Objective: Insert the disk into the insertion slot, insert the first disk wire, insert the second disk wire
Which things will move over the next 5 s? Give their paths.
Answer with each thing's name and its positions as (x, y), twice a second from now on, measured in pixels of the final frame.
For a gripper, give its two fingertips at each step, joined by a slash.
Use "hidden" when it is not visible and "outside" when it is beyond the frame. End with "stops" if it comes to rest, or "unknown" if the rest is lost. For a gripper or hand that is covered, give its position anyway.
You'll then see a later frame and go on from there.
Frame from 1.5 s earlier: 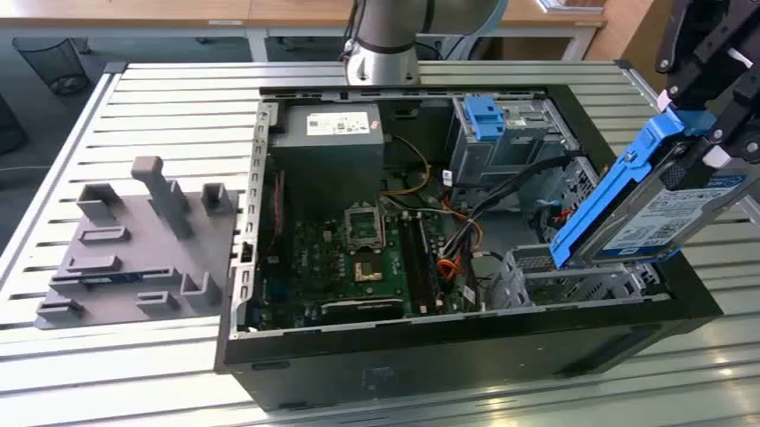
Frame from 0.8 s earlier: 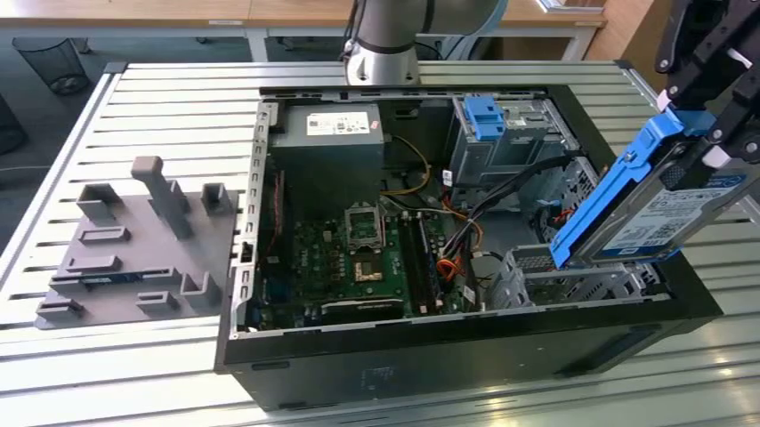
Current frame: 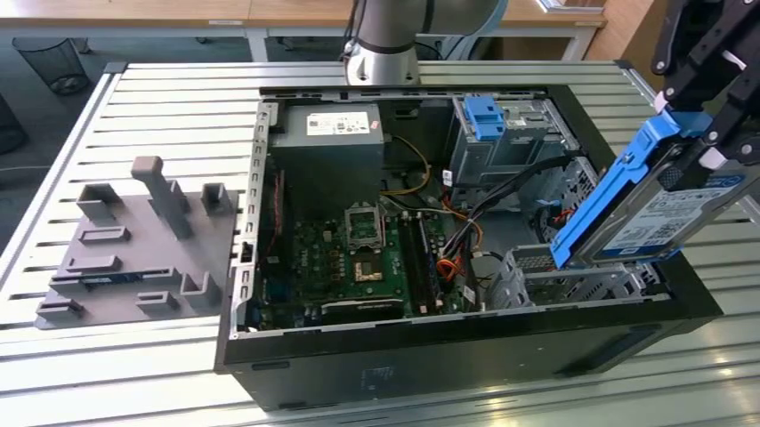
hard disk in blue caddy: (667, 193) (660, 194) (652, 194) (644, 194) (636, 195) (630, 196) (624, 197) (618, 199) (614, 201) (610, 202) (608, 204)
gripper: (650, 152)/(673, 181) (643, 153)/(665, 183) (634, 157)/(655, 186) (624, 158)/(645, 186) (617, 156)/(636, 183) (610, 158)/(628, 185) (604, 160)/(622, 187) (600, 163)/(617, 189) (596, 166)/(612, 192) (594, 169)/(610, 194) (591, 169)/(607, 195)

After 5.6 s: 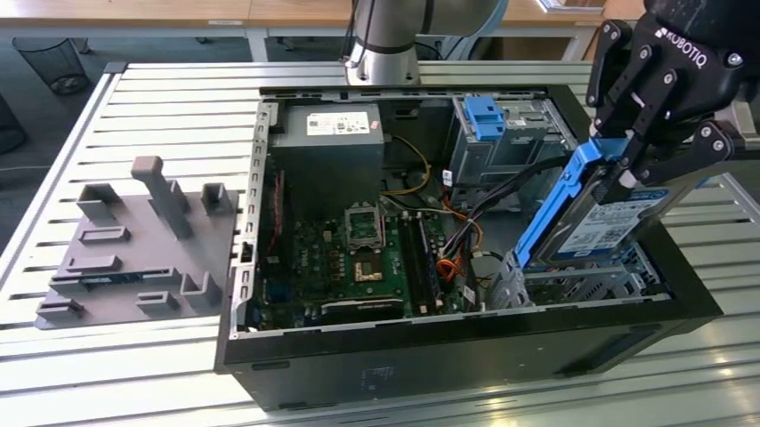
hard disk in blue caddy: (607, 205) (605, 207) (604, 210) (602, 212) (600, 215) (598, 218) (596, 220) (594, 223) (592, 226) (590, 229) (588, 231)
gripper: (590, 171)/(605, 196) (588, 173)/(604, 198) (587, 175)/(602, 200) (585, 178)/(599, 204) (583, 181)/(597, 206) (580, 185)/(594, 210) (577, 188)/(591, 213) (574, 191)/(588, 216) (572, 194)/(585, 219) (569, 198)/(582, 223) (568, 200)/(581, 225)

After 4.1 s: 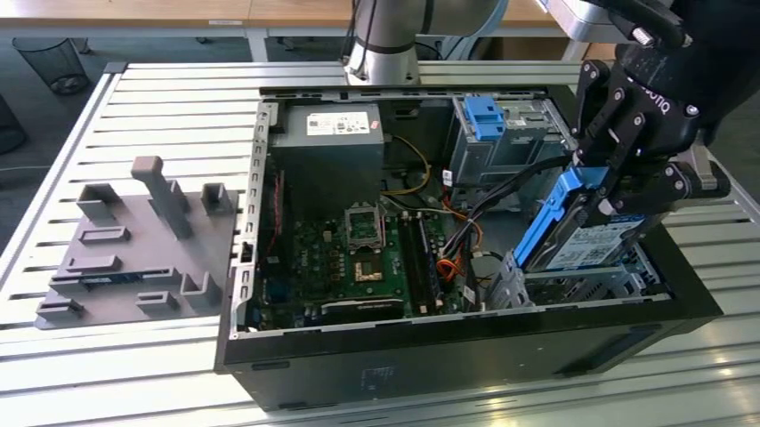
hard disk in blue caddy: (591, 227) (589, 229) (588, 232) (586, 234) (584, 236) (582, 239) (580, 241) (578, 243) (577, 246) stops
gripper: (571, 195)/(585, 220) (569, 198)/(582, 223) (567, 200)/(580, 225) (566, 203)/(579, 228) (564, 205)/(577, 230) (563, 207)/(575, 232) (561, 210)/(573, 235) (559, 212)/(571, 237) (558, 215)/(569, 239) stops

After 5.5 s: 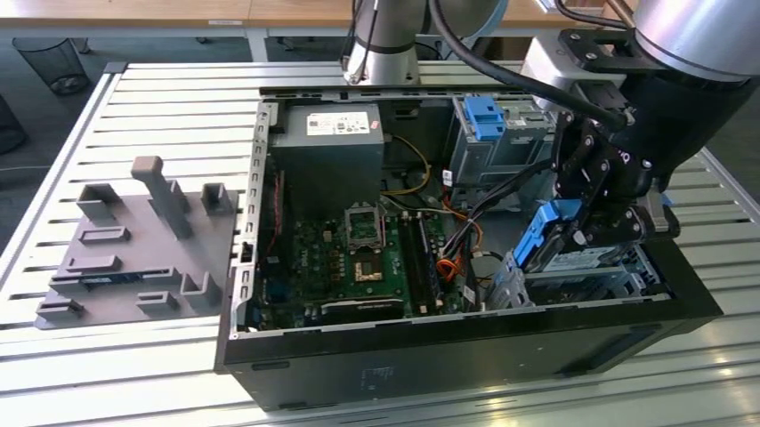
hard disk in blue caddy: (571, 251) (570, 254) (569, 256) (568, 258) (555, 275) (546, 287) stops
gripper: (553, 222)/(564, 246) (551, 224)/(562, 248) (549, 226)/(560, 250) (547, 227)/(558, 251) (546, 228)/(556, 252) (544, 225)/(557, 256) (545, 230)/(555, 254) (547, 240)/(550, 248) stops

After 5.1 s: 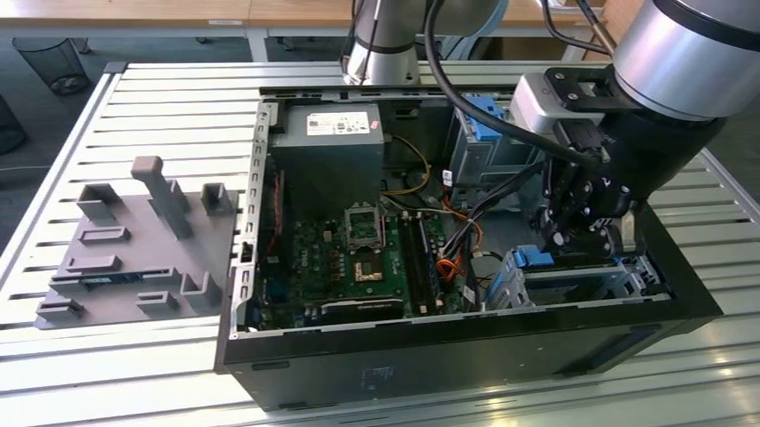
gripper: (548, 246)/(549, 246) (551, 246)/(551, 246) (555, 246)/(555, 246) (557, 246)/(558, 247) (564, 246)/(565, 246) (567, 243)/(567, 244) (570, 237)/(570, 238) (572, 233)/(573, 233) (575, 231)/(576, 231) (578, 229)/(578, 230) (581, 228)/(581, 229)

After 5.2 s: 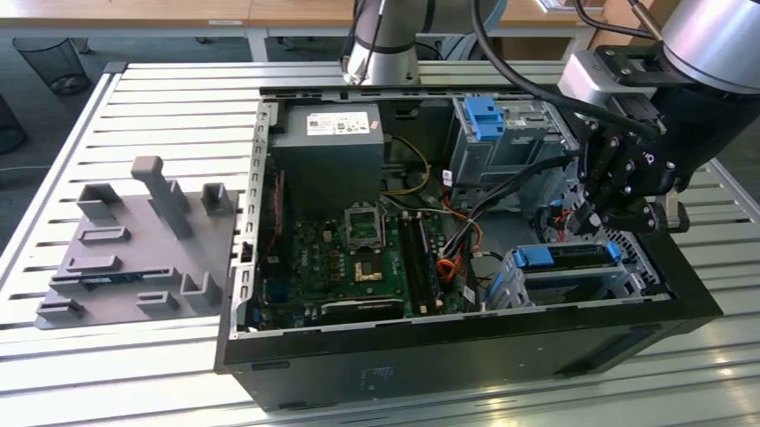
gripper: (582, 227)/(583, 228) (584, 226)/(584, 226) (584, 226)/(584, 226) (583, 223)/(584, 224) (584, 217)/(584, 218) (584, 215)/(585, 215) (586, 213)/(586, 214) (586, 210)/(588, 215) (586, 207)/(589, 218) (585, 201)/(590, 222) (585, 200)/(590, 222)

